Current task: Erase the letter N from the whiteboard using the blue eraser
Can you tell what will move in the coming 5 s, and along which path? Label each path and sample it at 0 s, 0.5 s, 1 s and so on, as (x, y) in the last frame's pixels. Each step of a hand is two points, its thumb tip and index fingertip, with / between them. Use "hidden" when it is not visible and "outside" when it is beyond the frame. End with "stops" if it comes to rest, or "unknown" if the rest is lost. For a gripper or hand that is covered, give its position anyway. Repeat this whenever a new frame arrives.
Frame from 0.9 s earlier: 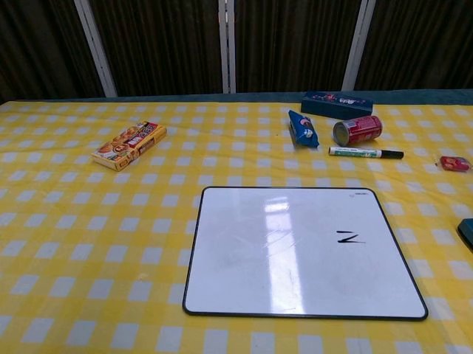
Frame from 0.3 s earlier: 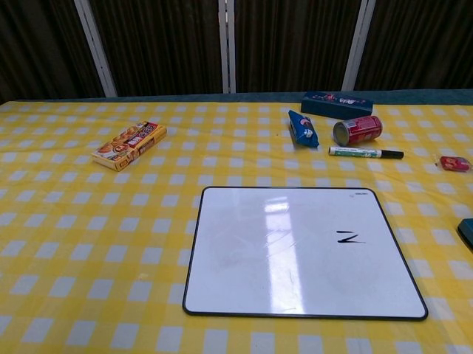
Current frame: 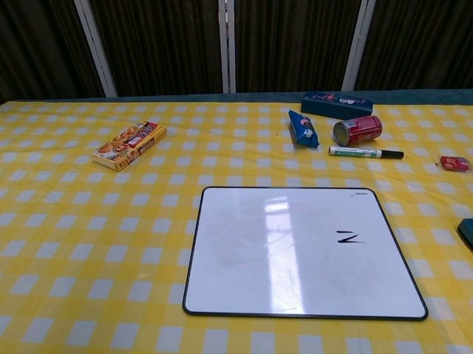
blue eraser: (472, 237) (472, 237) (472, 234) (450, 218) (398, 206) (368, 224) (357, 252) (366, 241) (371, 235) (367, 287) (398, 204)
right robot hand: outside outside outside outside (403, 219)/(387, 190) (372, 238)/(358, 212) (361, 268)/(350, 242) (360, 255)/(367, 230) (363, 249)/(372, 224) (361, 305)/(367, 275) (392, 219)/(401, 194)

